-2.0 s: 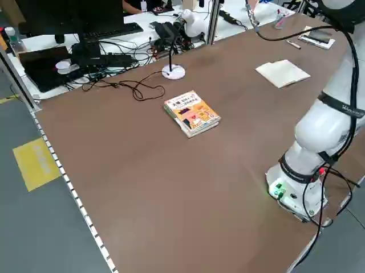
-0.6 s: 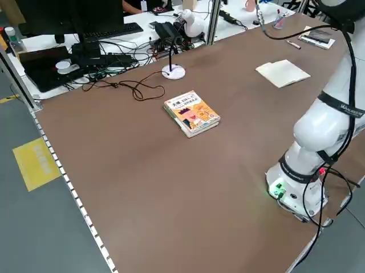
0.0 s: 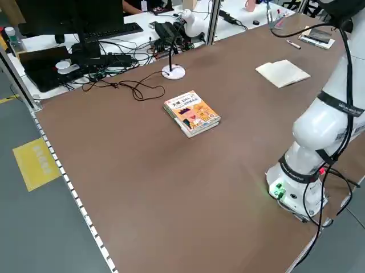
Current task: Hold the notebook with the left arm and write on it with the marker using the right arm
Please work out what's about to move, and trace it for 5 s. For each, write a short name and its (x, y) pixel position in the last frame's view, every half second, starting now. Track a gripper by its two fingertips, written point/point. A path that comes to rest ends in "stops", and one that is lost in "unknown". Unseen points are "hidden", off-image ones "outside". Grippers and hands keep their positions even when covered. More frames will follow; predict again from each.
left gripper: outside outside (278, 20)/(281, 21) (280, 32)/(282, 33) (278, 40)/(280, 41) (275, 48)/(277, 49) (272, 56)/(274, 57) (270, 62)/(273, 64) (268, 69)/(271, 70) (264, 74)/(266, 75) (262, 76)/(265, 77)

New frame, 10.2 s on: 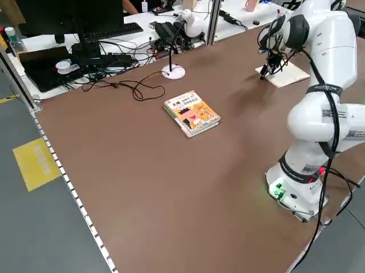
right gripper: (298, 30)/(308, 25) (295, 35)/(305, 31) (292, 41)/(302, 36) (290, 44)/(300, 39) (289, 46)/(299, 42) (291, 46)/(297, 42) (292, 46)/(295, 43) (292, 46)/(295, 43) (292, 45)/(296, 42) (294, 40)/(297, 37) (296, 40)/(299, 38)

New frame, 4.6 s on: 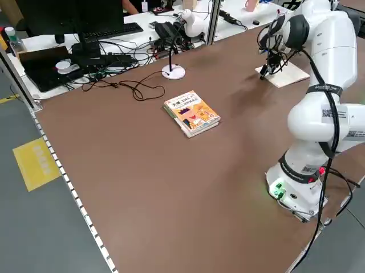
white marker pen: hidden hidden hidden hidden hidden (305, 60) (306, 61) (309, 64) stops
right gripper: (294, 39)/(298, 36) (296, 40)/(299, 39) (298, 42)/(301, 41) (300, 43)/(303, 44) (302, 49)/(305, 50) (304, 55)/(307, 56) (307, 59)/(310, 60) (309, 61)/(312, 63) stops

